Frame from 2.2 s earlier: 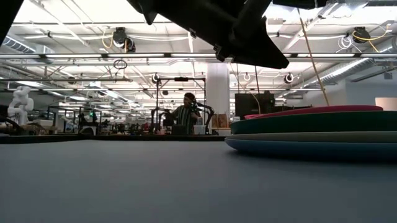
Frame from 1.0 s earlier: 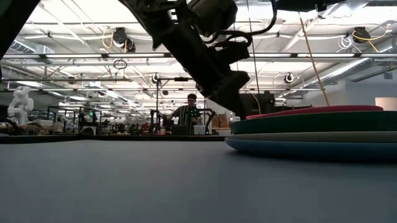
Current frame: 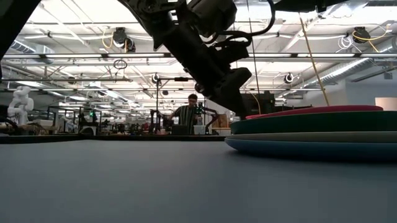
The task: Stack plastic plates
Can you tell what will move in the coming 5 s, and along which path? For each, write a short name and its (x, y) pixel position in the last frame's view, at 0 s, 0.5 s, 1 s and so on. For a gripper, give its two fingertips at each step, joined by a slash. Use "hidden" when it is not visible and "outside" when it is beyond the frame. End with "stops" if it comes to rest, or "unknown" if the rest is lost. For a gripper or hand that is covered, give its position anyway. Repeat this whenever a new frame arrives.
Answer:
robot's left gripper: (243, 112)/(246, 113) (243, 113)/(247, 114) (244, 112)/(248, 113) (243, 112)/(247, 114) (248, 113)/(252, 114) (242, 101)/(245, 103) (252, 109)/(253, 109) (252, 118)/(252, 118) (233, 85)/(233, 85) (178, 49)/(178, 49) (160, 43)/(160, 43)
robot's right gripper: (276, 6)/(275, 7) (276, 6)/(275, 7) (276, 6)/(275, 7) (276, 7)/(275, 8) (276, 7)/(275, 8) (276, 7)/(275, 8) (276, 8)/(276, 8) (276, 11)/(276, 11) (276, 11)/(276, 12) outside/(274, 6) outside/(270, 6)

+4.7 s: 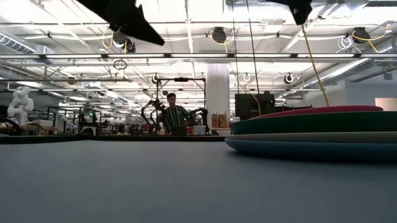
translucent green plastic plate: hidden hidden hidden hidden hidden hidden (392, 48) (351, 42) (317, 77) hidden hidden
robot's left gripper: (166, 44)/(166, 44) (155, 37)/(155, 37) (150, 30)/(150, 30) (151, 27)/(151, 27) (151, 27)/(151, 27) (153, 24)/(153, 24) stops
robot's right gripper: outside outside/(306, 5) outside outside outside outside outside outside (346, 37)/(346, 38) (332, 67)/(324, 69) (289, 85)/(287, 82)

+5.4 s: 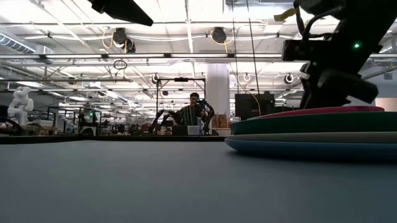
robot's left gripper: (154, 23)/(154, 23) (149, 23)/(149, 23) (133, 54)/(133, 54) (105, 49)/(105, 49) (95, 53)/(95, 53) (98, 59)/(98, 59) stops
robot's right gripper: (302, 129)/(301, 126) (286, 104)/(284, 102) (274, 71)/(273, 71) (297, 57)/(296, 57) (309, 70)/(308, 70) (313, 72)/(312, 72) (312, 71)/(311, 72) (310, 62)/(309, 63) stops

